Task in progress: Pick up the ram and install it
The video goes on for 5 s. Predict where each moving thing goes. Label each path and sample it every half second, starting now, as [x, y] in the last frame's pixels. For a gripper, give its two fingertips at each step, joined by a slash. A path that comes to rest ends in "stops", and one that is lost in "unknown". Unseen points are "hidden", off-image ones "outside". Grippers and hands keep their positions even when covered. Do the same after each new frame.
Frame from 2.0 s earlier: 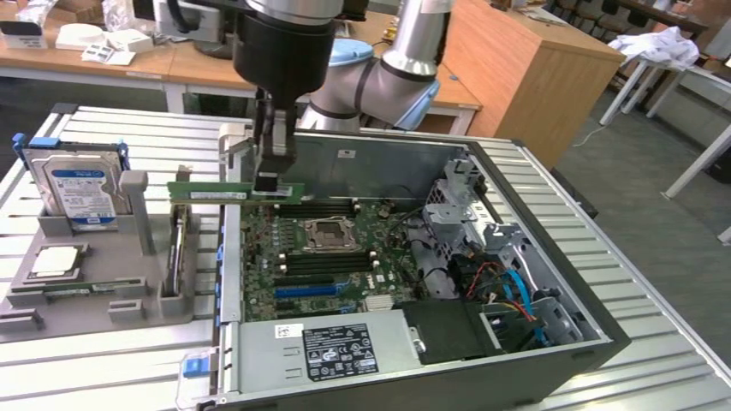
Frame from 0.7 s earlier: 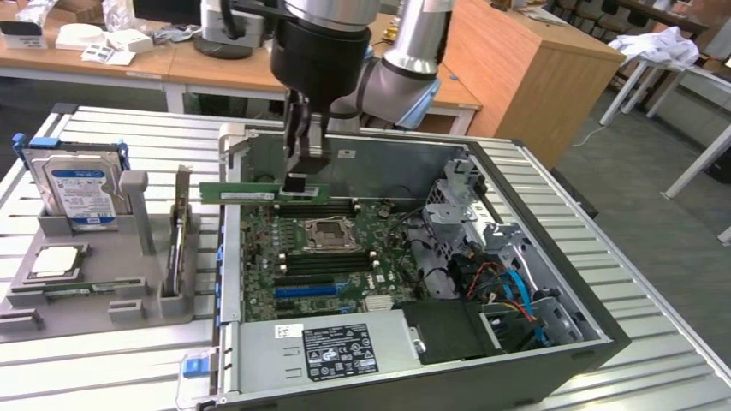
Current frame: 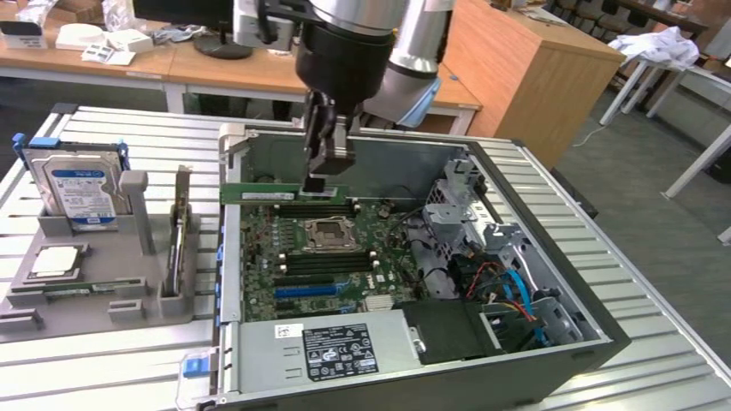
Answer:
green RAM stick: [284, 194] [295, 194] [306, 194] [317, 195] [327, 195] [338, 195] [346, 195] [355, 195] stops
gripper: [310, 186]/[311, 187] [321, 186]/[321, 188] [332, 187]/[332, 188] [342, 187]/[343, 188] [353, 187]/[353, 188] [363, 188]/[364, 189] [373, 188]/[373, 189] [381, 188]/[382, 189] stops

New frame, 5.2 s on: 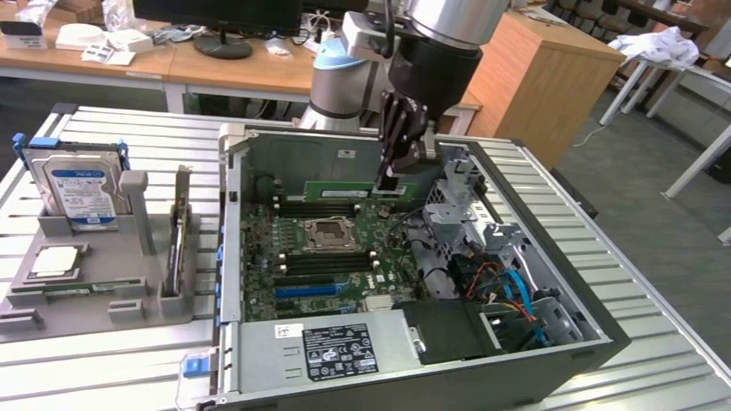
green RAM stick: [358, 192] [357, 189] [356, 186] [355, 182] [354, 179] [354, 177] [353, 175] [352, 177] [351, 181] [349, 185] [348, 189]
gripper: [383, 185]/[384, 186] [382, 182]/[382, 183] [380, 179]/[381, 179] [379, 176]/[379, 177] [378, 173]/[378, 174] [376, 169]/[376, 170] [376, 168]/[376, 169] [375, 169]/[375, 170] [374, 174]/[374, 175] [372, 179]/[373, 180] [371, 184]/[371, 185]

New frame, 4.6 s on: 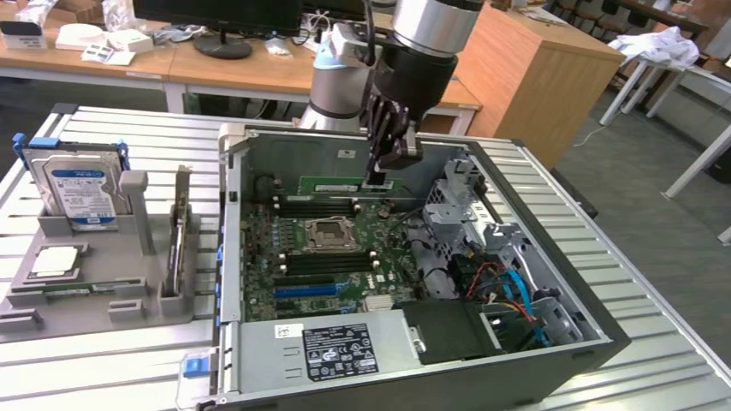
green RAM stick: [349, 186] [348, 190] [347, 194] [346, 196] [348, 197] stops
gripper: [372, 180]/[372, 181] [371, 185]/[371, 186] [369, 189]/[370, 190] [369, 191]/[369, 192] [369, 191]/[369, 192] stops

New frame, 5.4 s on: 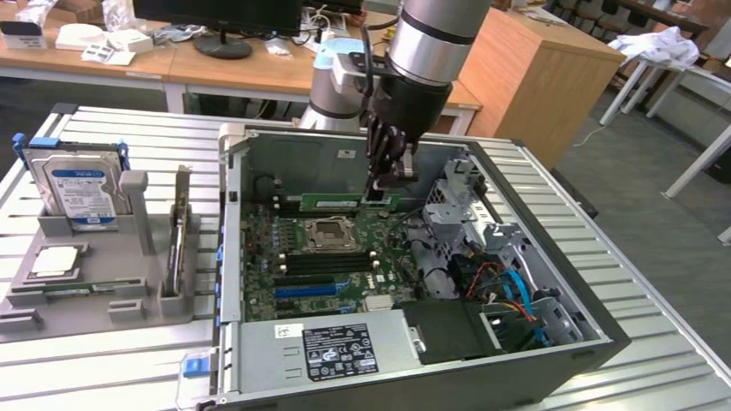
green RAM stick: [348, 202] [348, 202] [348, 202] [347, 203] [346, 207] [346, 209] [346, 209] [345, 213] [344, 216] [343, 219] [343, 223]
gripper: [371, 197]/[371, 198] [370, 196]/[370, 197] [370, 196]/[370, 197] [369, 198]/[370, 199] [368, 202]/[369, 203] [368, 203]/[368, 204] [368, 204]/[368, 205] [367, 208]/[367, 209] [366, 212]/[366, 213] [365, 216]/[365, 217] [364, 219]/[364, 220]

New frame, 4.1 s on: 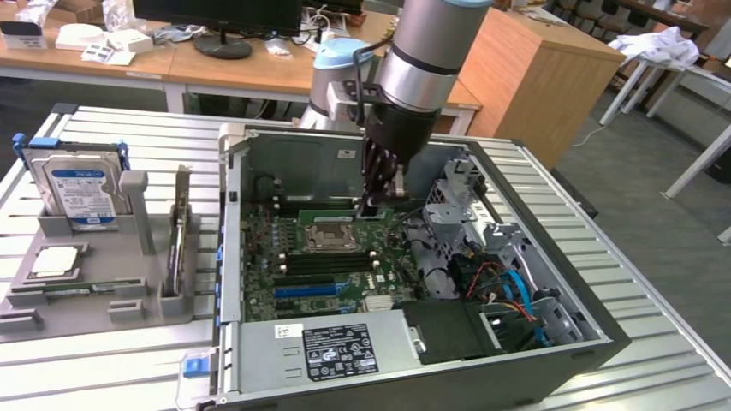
green RAM stick: [344, 217] [343, 220] [342, 223] [342, 227] [342, 227] [342, 227] [341, 228] [341, 229] [340, 230] stops
gripper: [366, 213]/[366, 214] [365, 216]/[365, 217] [364, 219]/[364, 220] [363, 222]/[363, 223] [363, 222]/[363, 223] [363, 222]/[363, 223] [363, 222]/[363, 223] [363, 223]/[363, 224] [362, 226]/[362, 227] [361, 229]/[361, 230] [360, 232]/[360, 233]

